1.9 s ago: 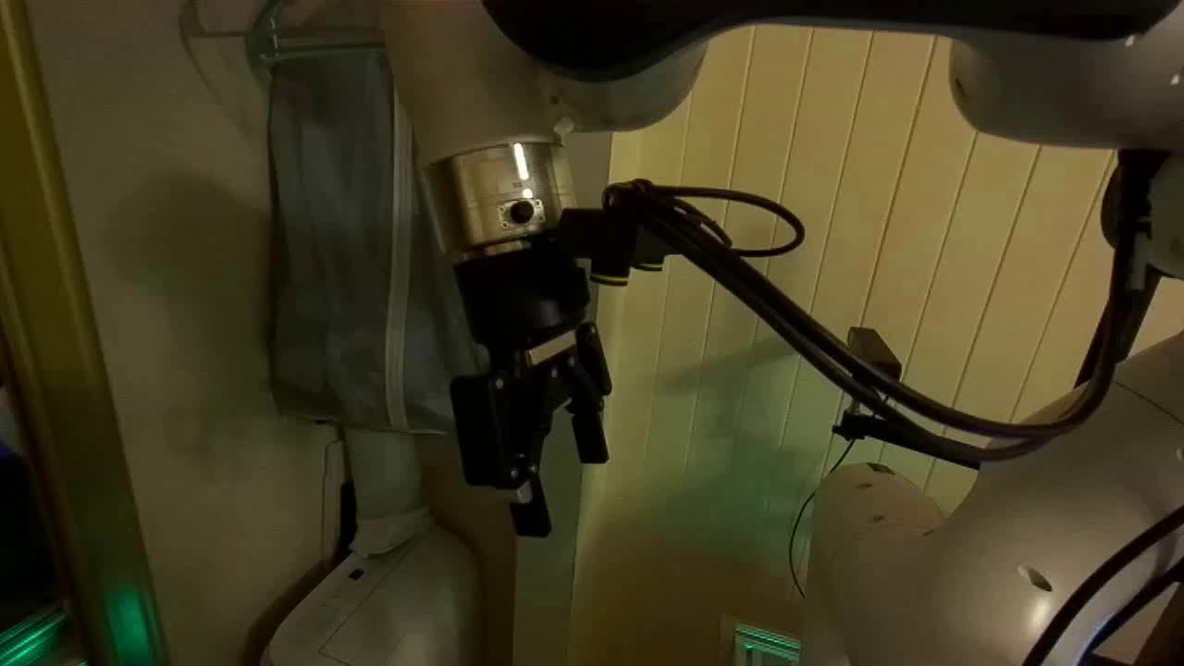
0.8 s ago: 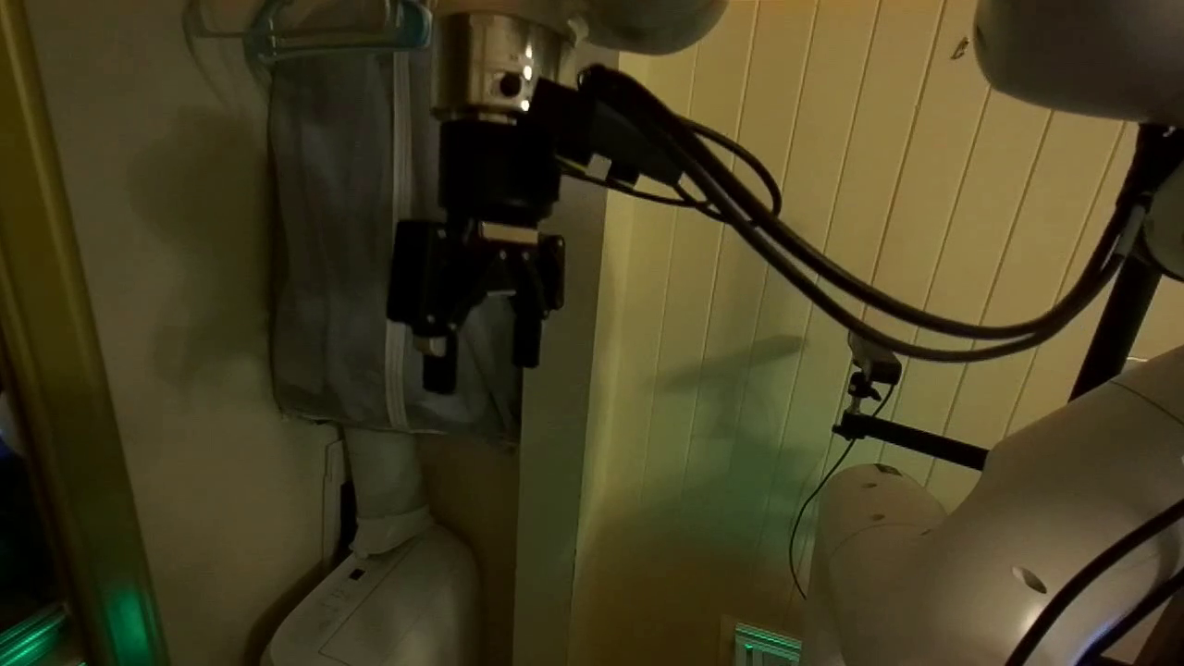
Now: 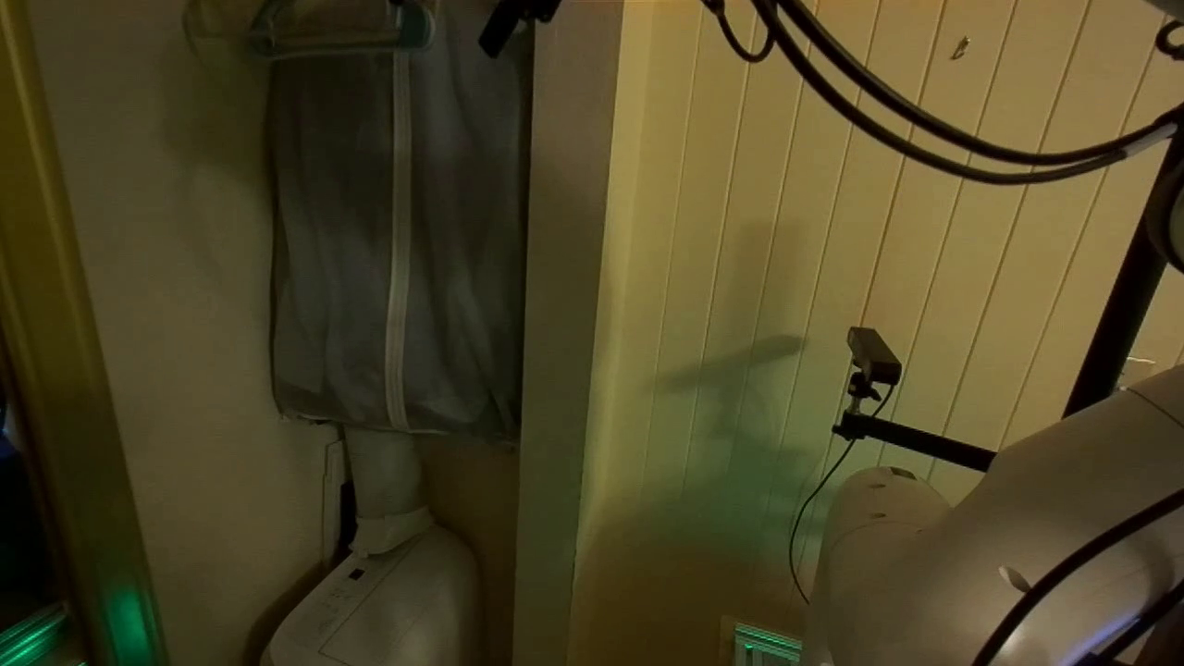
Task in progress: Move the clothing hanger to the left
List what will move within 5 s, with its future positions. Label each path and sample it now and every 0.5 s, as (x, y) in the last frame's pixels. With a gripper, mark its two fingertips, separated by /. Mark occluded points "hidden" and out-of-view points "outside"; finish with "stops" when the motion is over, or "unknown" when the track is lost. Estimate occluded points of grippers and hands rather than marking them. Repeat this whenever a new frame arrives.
white plastic clothes hanger: (339, 19) (339, 19) (339, 19) (339, 19) (339, 19) (339, 19) (339, 19) (337, 18) (339, 15) (369, 11) (417, 8)
black two-finger gripper: (394, 6)/(488, 52) (399, 0)/(487, 22) outside outside outside outside outside outside outside outside outside

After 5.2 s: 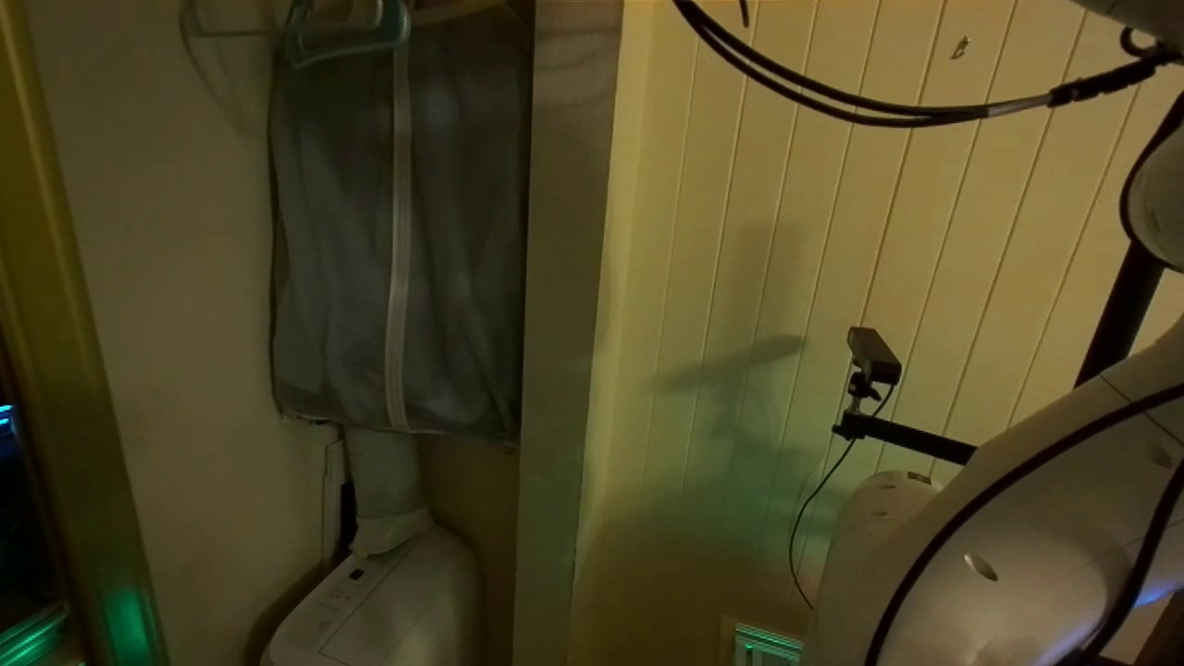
white plastic clothes hanger: (437, 7) (487, 22) (494, 42) (510, 59) (481, 76) (294, 53) hidden hidden hidden hidden hidden

